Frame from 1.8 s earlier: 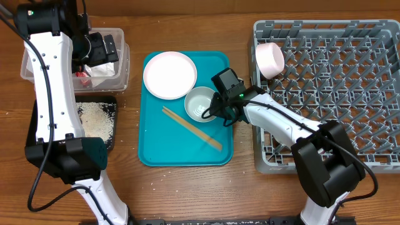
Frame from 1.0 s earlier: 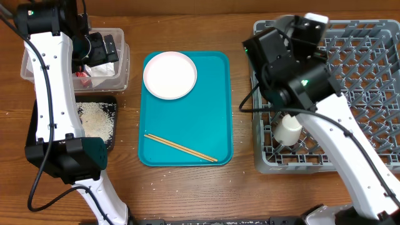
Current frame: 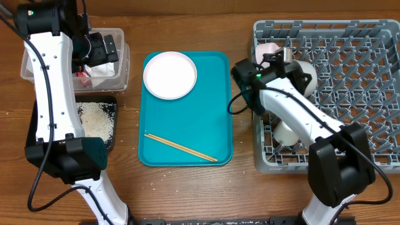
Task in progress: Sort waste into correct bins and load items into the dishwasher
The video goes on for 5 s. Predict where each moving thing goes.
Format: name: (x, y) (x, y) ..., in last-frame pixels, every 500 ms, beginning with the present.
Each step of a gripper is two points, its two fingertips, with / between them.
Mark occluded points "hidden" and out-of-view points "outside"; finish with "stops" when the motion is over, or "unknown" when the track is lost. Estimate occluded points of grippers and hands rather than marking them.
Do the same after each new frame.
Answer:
white bowl: (302, 78) (286, 86) (276, 100) (274, 101) (273, 102) stops
pink plate: (170, 75) (170, 75) (170, 75) (170, 75) (171, 78) (188, 74) (223, 51) (297, 37) (305, 41) (304, 40) (310, 37)
robot's right gripper: (308, 80)/(308, 80) (282, 94)/(297, 88) (241, 83)/(271, 75) (178, 72)/(197, 71) (188, 89)/(198, 90) (206, 101)/(206, 101) (265, 43)/(265, 43) (345, 36)/(345, 36) (336, 38)/(336, 38) (333, 38)/(333, 38) (341, 27)/(342, 27)

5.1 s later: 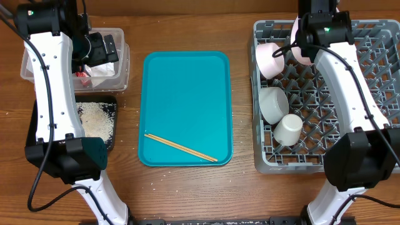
pink plate: (311, 36) (314, 35) (308, 45) stops
wooden chopstick: (183, 148) (183, 148) (183, 148) (183, 148) (183, 148) (182, 148) (180, 149) (179, 150) (179, 140) (183, 124) (285, 55)
robot's right gripper: (342, 27)/(342, 27) (343, 26)/(343, 26) (328, 34)/(341, 31) (304, 39)/(341, 36) (218, 91)/(242, 82) (184, 155)/(198, 138) (190, 151)/(194, 145) (187, 156)/(189, 152) (188, 153)/(188, 153) (191, 130)/(191, 130) (286, 68)/(286, 68)

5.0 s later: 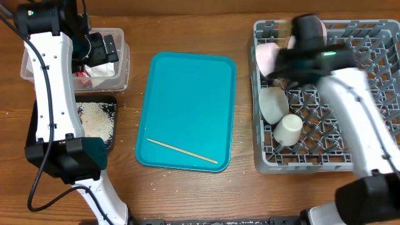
wooden chopstick: (285, 55) (338, 84) (327, 92) stops
wooden chopstick: (182, 151) (182, 151) (182, 151) (182, 151) (184, 147) (193, 128) (216, 112) (296, 106) (329, 103) stops
robot's right gripper: (286, 68)/(286, 68) (329, 77)/(339, 89) (270, 75)/(286, 78) (192, 138)/(202, 129) (183, 152)/(188, 144) (186, 147)/(186, 147) (223, 82)/(223, 82) (343, 69)/(360, 88) (324, 76)/(359, 98) (350, 102)/(397, 111) (294, 120)/(327, 118)

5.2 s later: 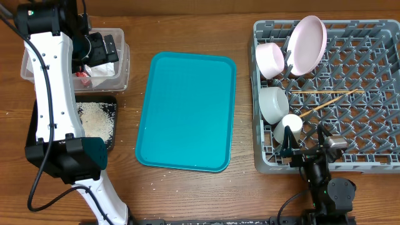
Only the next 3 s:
robot's left gripper: (82, 71)/(116, 61) (82, 71)/(116, 61) (89, 67)/(125, 59) (97, 108)/(137, 112) (116, 127)/(149, 131) (120, 131)/(152, 134) (120, 131)/(152, 134)

